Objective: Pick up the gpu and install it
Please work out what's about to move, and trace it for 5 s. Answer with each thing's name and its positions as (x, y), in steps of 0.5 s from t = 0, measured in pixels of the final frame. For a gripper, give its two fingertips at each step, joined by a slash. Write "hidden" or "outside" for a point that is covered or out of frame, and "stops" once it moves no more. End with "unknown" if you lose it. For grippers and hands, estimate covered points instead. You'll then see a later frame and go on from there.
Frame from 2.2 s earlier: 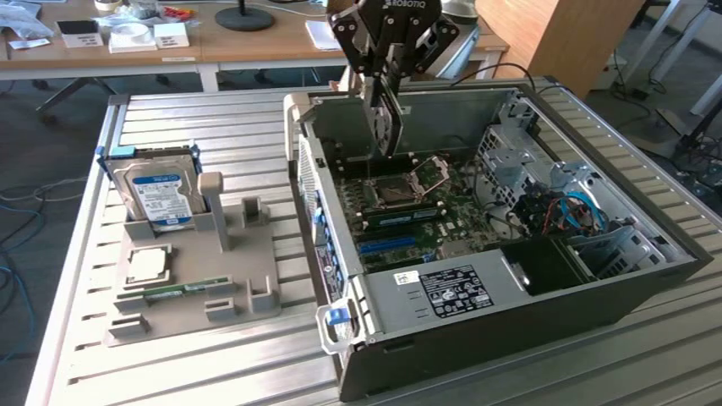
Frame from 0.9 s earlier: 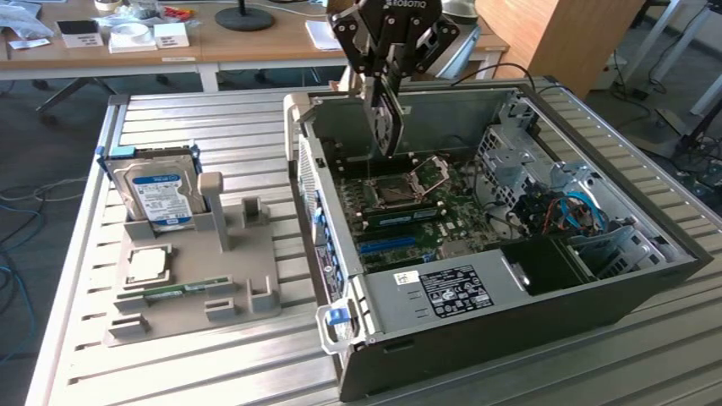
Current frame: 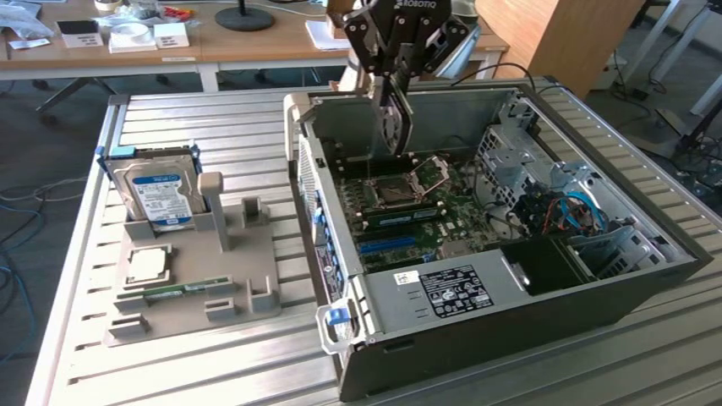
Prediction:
graphics card with black fan: (393, 108) (395, 108) (398, 108) (399, 108) (400, 108) (401, 108) (402, 107) (404, 107) (406, 107) (408, 107) (413, 106)
gripper: (395, 103)/(381, 103) (399, 102)/(385, 103) (399, 102)/(386, 103) (401, 102)/(387, 103) (401, 102)/(388, 102) (402, 102)/(389, 102) (403, 102)/(390, 102) (405, 101)/(392, 102) (407, 101)/(394, 102) (410, 101)/(397, 101) (415, 100)/(401, 101)

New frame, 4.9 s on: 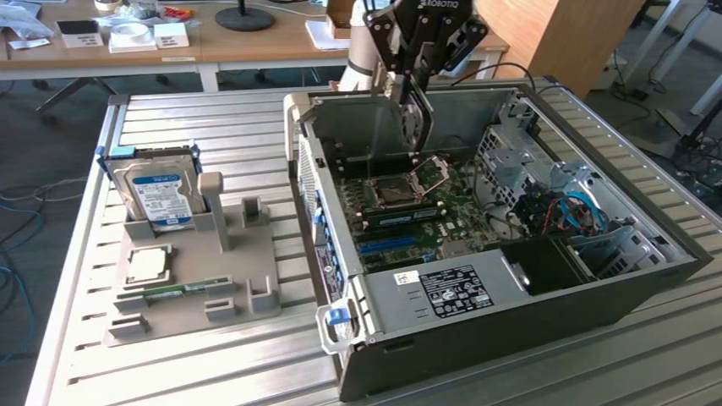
graphics card with black fan: (412, 106) (416, 106) (419, 106) (422, 105) (425, 105) (429, 104) (432, 104) (434, 104) (437, 103) (440, 103) (445, 102)
gripper: (414, 100)/(400, 101) (418, 100)/(405, 100) (422, 99)/(409, 100) (425, 99)/(412, 99) (428, 99)/(415, 99) (431, 98)/(418, 99) (435, 98)/(422, 98) (437, 98)/(425, 98) (439, 97)/(427, 98) (443, 97)/(431, 97) (447, 97)/(435, 97)

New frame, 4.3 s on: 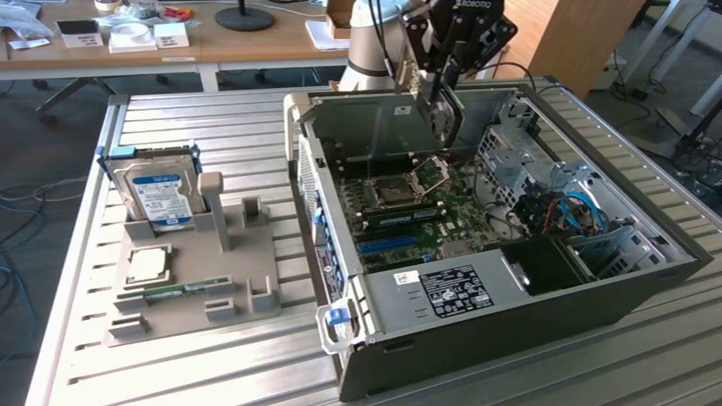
graphics card with black fan: (439, 103) (443, 102) (447, 102) (451, 102) (456, 101) (462, 100) (468, 99) (475, 99) (482, 98) (488, 97) (494, 97)
gripper: (442, 97)/(429, 98) (445, 97)/(433, 97) (450, 96)/(438, 97) (454, 96)/(441, 96) (460, 95)/(448, 96) (467, 95)/(455, 95) (473, 94)/(461, 95) (480, 94)/(468, 94) (488, 93)/(476, 93) (494, 93)/(482, 93) (496, 92)/(484, 93)

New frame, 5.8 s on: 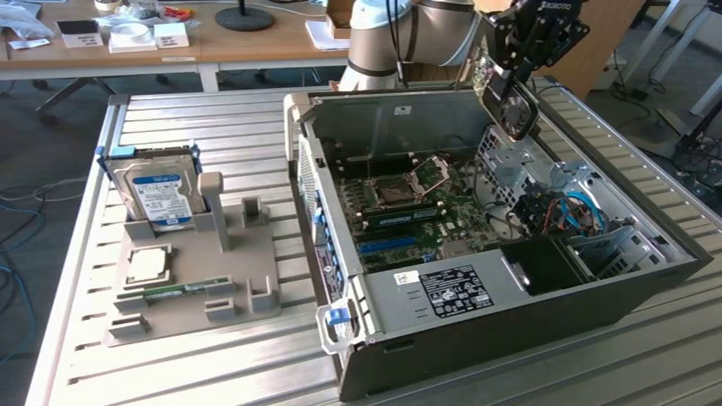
graphics card with black fan: (504, 96) (509, 95) (514, 95) (519, 94) (523, 94) stops
gripper: (506, 92)/(495, 92) (517, 91)/(506, 91) (523, 90)/(512, 91) (528, 90)/(518, 90) stops

